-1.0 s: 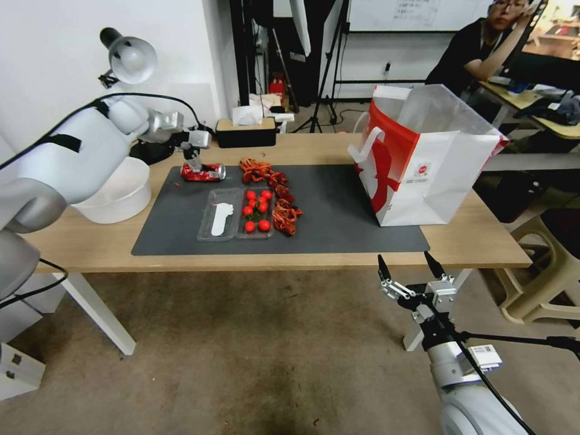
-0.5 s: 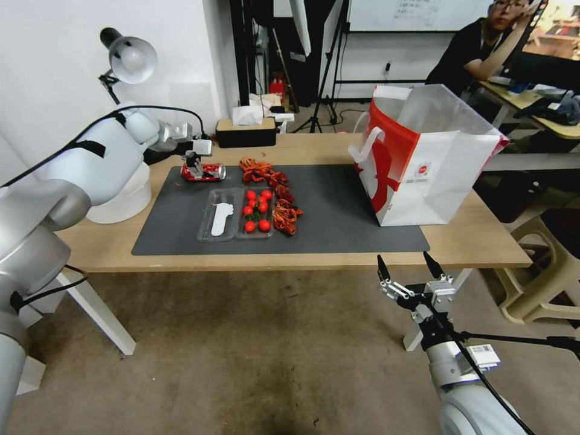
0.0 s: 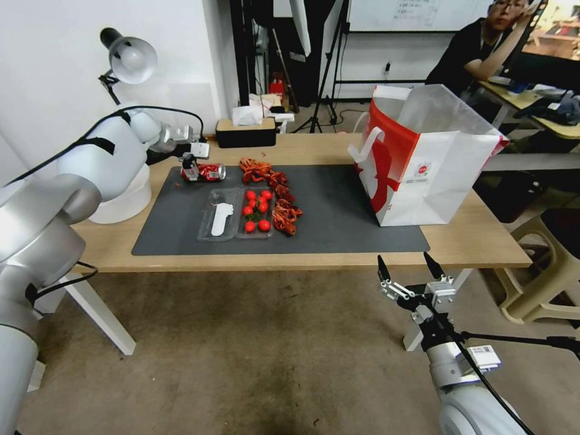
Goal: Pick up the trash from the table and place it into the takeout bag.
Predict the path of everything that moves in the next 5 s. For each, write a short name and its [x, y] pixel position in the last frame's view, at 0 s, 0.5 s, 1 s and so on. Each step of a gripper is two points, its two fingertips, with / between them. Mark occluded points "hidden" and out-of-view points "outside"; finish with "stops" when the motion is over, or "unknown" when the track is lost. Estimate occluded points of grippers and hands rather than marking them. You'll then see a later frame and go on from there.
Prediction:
red soda can: [203, 172] [203, 172] [204, 171] [221, 150] [237, 128] [254, 106] [386, 56] [443, 74] [459, 105] hidden hidden
robot's left gripper: [207, 149]/[206, 177] [207, 153]/[206, 180] [205, 159]/[204, 179] [204, 168]/[203, 175] [200, 167]/[200, 169] [259, 97]/[259, 98] [391, 40]/[392, 42] [461, 64]/[462, 66] [456, 82]/[462, 96] [391, 70]/[411, 103] [294, 75]/[331, 94]

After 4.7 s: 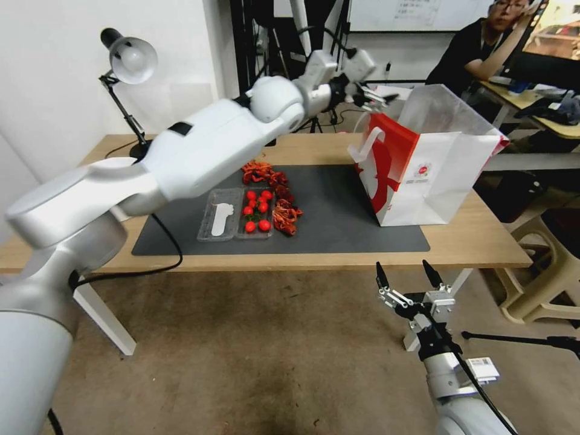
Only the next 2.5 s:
robot's left gripper: [366, 58]/[394, 90] [242, 98]/[281, 111] [179, 157]/[220, 163] [125, 249]/[171, 249] [113, 266]/[161, 263] [114, 272]/[162, 267]

